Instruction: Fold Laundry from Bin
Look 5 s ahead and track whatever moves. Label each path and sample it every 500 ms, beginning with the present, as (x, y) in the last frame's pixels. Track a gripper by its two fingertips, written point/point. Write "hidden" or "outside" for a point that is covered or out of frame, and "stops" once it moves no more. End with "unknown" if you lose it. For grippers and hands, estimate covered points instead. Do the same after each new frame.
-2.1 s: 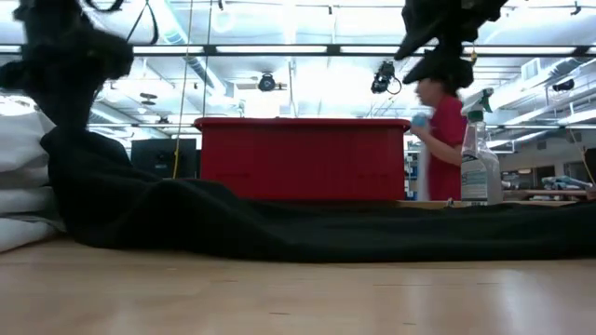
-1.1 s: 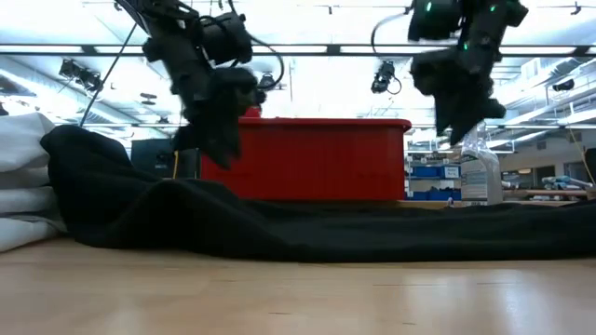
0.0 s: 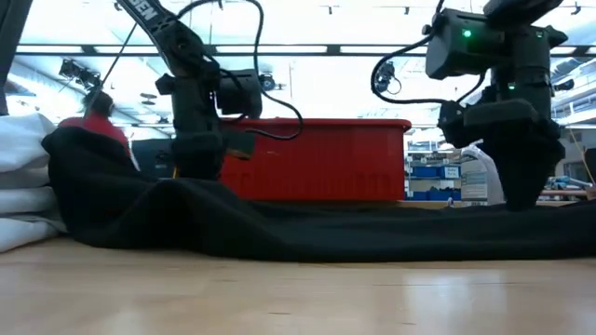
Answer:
black garment: (293, 219) (308, 223) (323, 227) (342, 230) (373, 228) (405, 225) (408, 228) (429, 228) (442, 227) (426, 232) (359, 258)
robot's left gripper: (207, 224)/(206, 223) (265, 211)/(268, 215) (268, 148)/(268, 140) (202, 179)/(201, 173) (239, 230)/(242, 234) (269, 196)/(276, 198) (266, 166)/(267, 159) (241, 219)/(239, 221) (258, 165)/(251, 155) (234, 245)/(226, 250) (238, 177)/(231, 178)
robot's right gripper: (518, 211)/(529, 214) outside (426, 134)/(435, 152) (424, 184)/(431, 191) (523, 224)/(527, 227) (480, 169)/(489, 187) (532, 231)/(541, 230) (594, 150)/outside (594, 195)/(592, 200) outside outside

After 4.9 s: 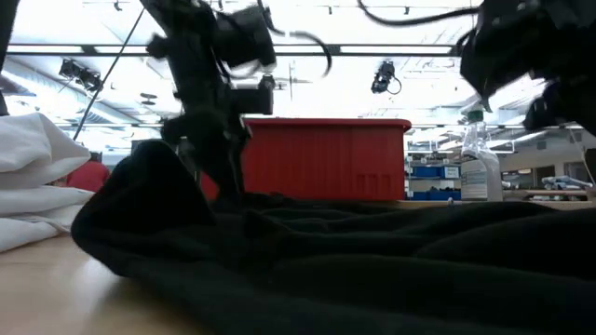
black garment: (359, 258) (359, 258) (356, 257) (344, 251) (331, 246) stops
robot's left gripper: (240, 195)/(234, 198) (223, 135)/(209, 117) (201, 126)/(172, 82) (214, 274)/(192, 279) (43, 238)/outside (228, 136)/(225, 124) (275, 146)/(283, 135) (279, 150)/(285, 144) (277, 152)/(283, 146) (269, 156)/(275, 150) (269, 156)/(275, 149)
robot's right gripper: outside (483, 160)/(481, 173) (548, 157)/(542, 173) outside outside (504, 135)/(513, 150) (399, 165)/(408, 168) (370, 193)/(385, 199) (355, 212)/(364, 213) (377, 202)/(378, 202) (390, 206)/(399, 207)

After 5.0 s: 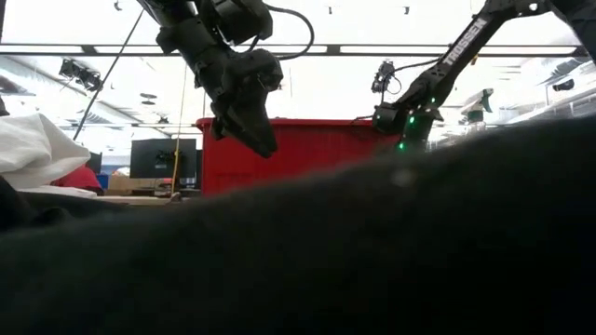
robot's left gripper: (269, 156)/(275, 149) (241, 225)/(240, 224) (211, 231)/(207, 230) (222, 177)/(220, 174) (227, 170)/(229, 166) (230, 168)/(232, 164) (230, 168)/(232, 164) (231, 167)/(233, 163) (233, 166)/(235, 162) stops
robot's right gripper: (390, 206)/(399, 207) (391, 143)/(405, 153) (438, 202)/(453, 211) (446, 183)/(460, 187) (389, 151)/(398, 160) (334, 183)/(345, 188) (318, 199)/(329, 205) (319, 204)/(335, 210) (314, 184)/(328, 187) (316, 209)/(331, 215) (323, 213)/(329, 215)

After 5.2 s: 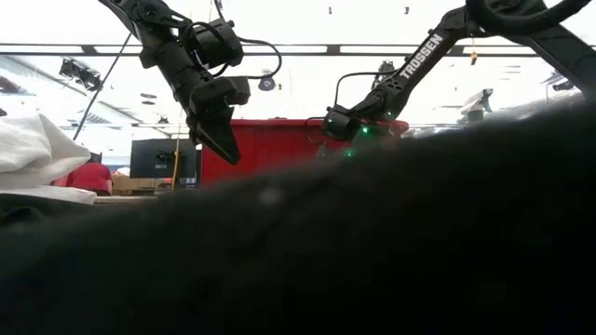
black garment: (332, 239) (332, 239) (332, 239) (332, 239) (332, 239) (332, 239) (330, 242) (327, 247) (326, 253) stops
robot's left gripper: (236, 164)/(238, 160) (234, 165)/(237, 161) (233, 166)/(236, 162) (235, 165)/(239, 163) (229, 207)/(236, 203) (236, 208)/(250, 204) (240, 206)/(241, 205) (209, 192)/(210, 192) (215, 183)/(222, 182) (236, 118)/(232, 91) (237, 67)/(244, 26)
robot's right gripper: (327, 214)/(327, 214) (357, 203)/(358, 204) (377, 198)/(382, 200) (375, 156)/(383, 165) (397, 191)/(407, 200) (394, 211)/(405, 218) (394, 211)/(407, 219) (406, 218)/(420, 224) (403, 190)/(416, 199) (450, 150)/(457, 166) (557, 129)/(557, 160)

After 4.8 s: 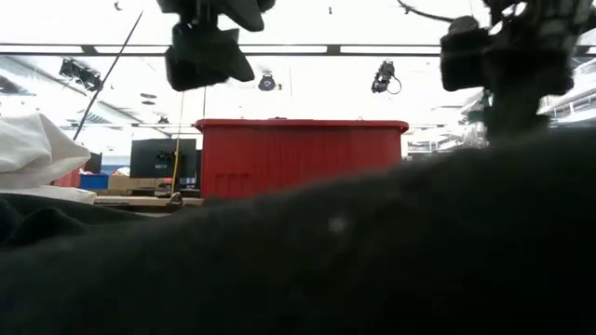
black garment: (326, 253) (326, 253) (326, 253) (327, 253) (338, 242) (343, 230) (337, 228) (307, 207) (289, 189) (292, 189) (287, 186)
robot's left gripper: (246, 75)/(254, 27) (189, 29)/outside (180, 21)/outside (185, 21)/outside (230, 12)/outside (82, 58)/outside outside (60, 153)/outside (45, 140)/outside (123, 191)/(115, 160) outside
robot's right gripper: (491, 139)/(491, 162) outside outside outside outside outside outside outside outside outside outside

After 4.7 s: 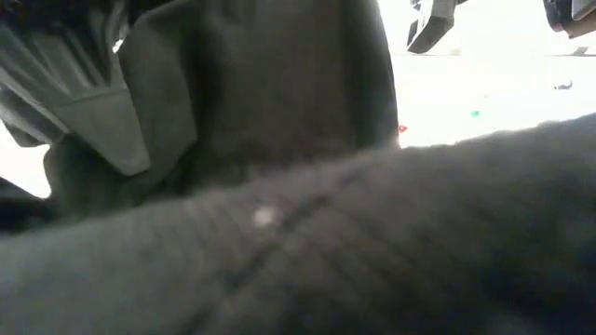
black garment: (293, 190) (284, 185) (282, 179) (295, 173) (298, 223) (298, 240) (297, 237) (295, 232) (293, 227) (298, 184) (298, 184)
robot's left gripper: (136, 185)/(138, 170) outside outside outside outside outside outside outside outside outside outside

